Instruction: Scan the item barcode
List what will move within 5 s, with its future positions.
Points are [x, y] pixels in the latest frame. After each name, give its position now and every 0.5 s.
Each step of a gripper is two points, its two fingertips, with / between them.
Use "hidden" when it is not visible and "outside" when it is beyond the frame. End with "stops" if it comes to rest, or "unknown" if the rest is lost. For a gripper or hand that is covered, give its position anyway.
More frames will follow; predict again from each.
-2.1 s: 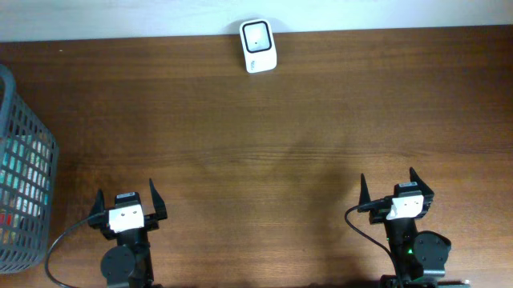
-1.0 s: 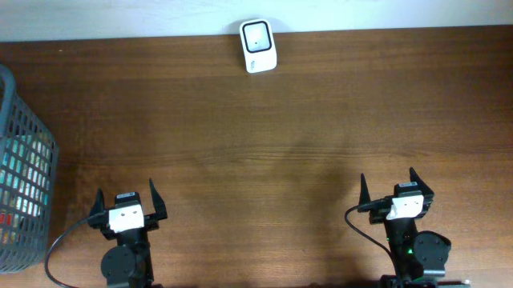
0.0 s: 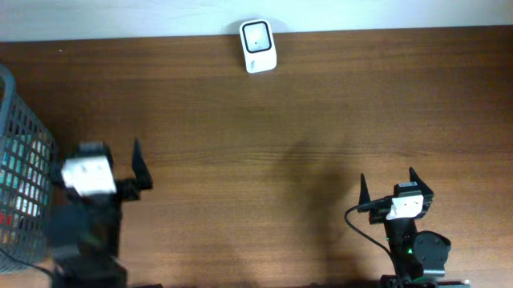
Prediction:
teal wet wipes pack: hidden hidden hidden hidden [6, 84] [130, 116] [215, 142] [222, 149] [227, 154] stops
robot's left gripper: [82, 146]/[137, 141] [94, 44]/[141, 44] outside outside/[11, 144] outside [175, 95]/[176, 95] [192, 92]/[225, 95] outside outside/[5, 173] outside outside

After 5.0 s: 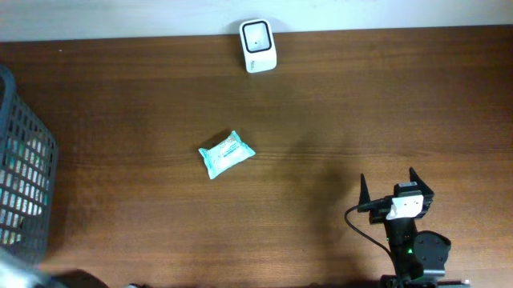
orange spaghetti packet: hidden [145, 107] [179, 151] stops
small teal tissue pack: hidden hidden hidden hidden hidden hidden hidden [244, 148] [263, 158] [281, 168] [281, 168]
robot's left gripper: outside [145, 109]/[154, 107] [159, 133]/[188, 124] outside outside/[1, 139] [10, 155]/[17, 151] outside [218, 123]/[221, 124] [197, 87]/[226, 93] outside outside/[10, 156]

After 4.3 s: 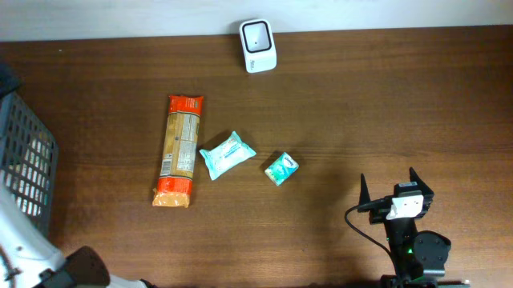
white tube with tan cap: hidden hidden hidden hidden [4, 104] [95, 130] [142, 144] [144, 148] [146, 151] stops
robot's left gripper: outside/[12, 64] outside [12, 172]/[37, 161] [27, 163]/[28, 163] outside [128, 115]/[129, 114] [109, 92]/[148, 90] outside [18, 199]/[35, 176] [24, 187]/[26, 185] [35, 76]/[35, 76]

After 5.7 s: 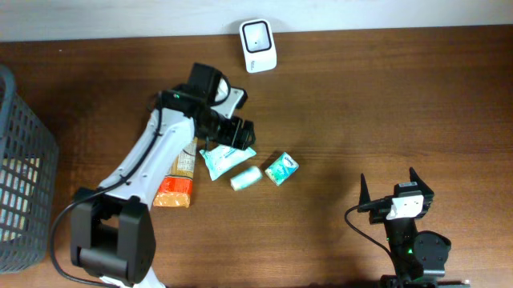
small teal tissue pack: [246, 178] [253, 193] [253, 194] [253, 194] [253, 194] [253, 194] [257, 197] [263, 202] stops
pale yellow and white pouch: hidden hidden hidden hidden hidden [106, 106] [137, 130] [194, 175] [221, 196] stops
robot's left gripper: [226, 130]/[254, 138] outside outside outside/[11, 174] outside outside [209, 132]/[209, 132] [198, 90]/[231, 93] [189, 15]/[228, 26] [141, 33]/[188, 39] [71, 36]/[126, 34]

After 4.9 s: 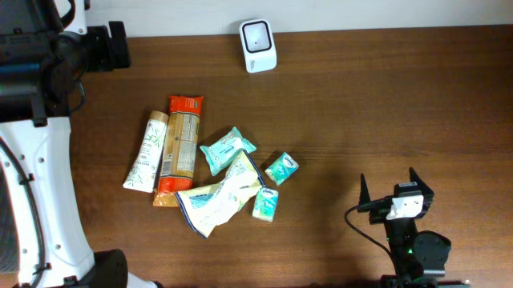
small teal tissue pack: [281, 168] [281, 168] [281, 168] [281, 168] [285, 163] [297, 156] [311, 161] [309, 146] [304, 122] [292, 88] [265, 30]
robot's right gripper: [364, 175]/[408, 168] [354, 161]/[395, 148] [321, 126]/[343, 124] [294, 135]/[310, 136] [281, 163]/[288, 160] [317, 148]/[324, 150] [313, 149]/[328, 141] [316, 169]/[321, 167] [283, 128]/[283, 128] [311, 105]/[311, 105] [264, 11]/[265, 11]

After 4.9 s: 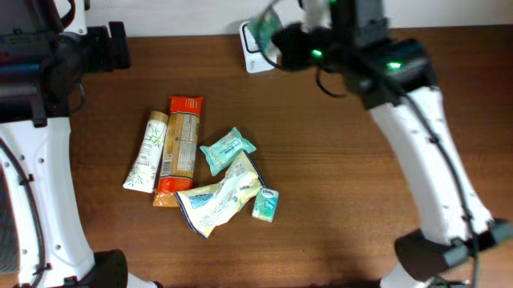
small teal tissue pack: [265, 30] hidden hidden hidden [358, 84] [390, 164] [396, 167] hidden hidden [396, 167] [396, 167]
small teal tissue pack: [265, 204] [265, 204] [265, 204] [265, 204] [265, 204] [265, 204] [265, 204] [278, 191] [295, 177] [310, 164] [302, 167]
robot's right gripper: [275, 34]/[275, 34] [258, 28]/[259, 27] [263, 33]/[263, 32] [260, 39]/[260, 39] [367, 89]/[368, 89] [371, 138]/[389, 144] [260, 184]/[278, 180] [262, 210]/[262, 210] [299, 179]/[303, 179] [309, 157]/[331, 153] [314, 171]/[315, 171]

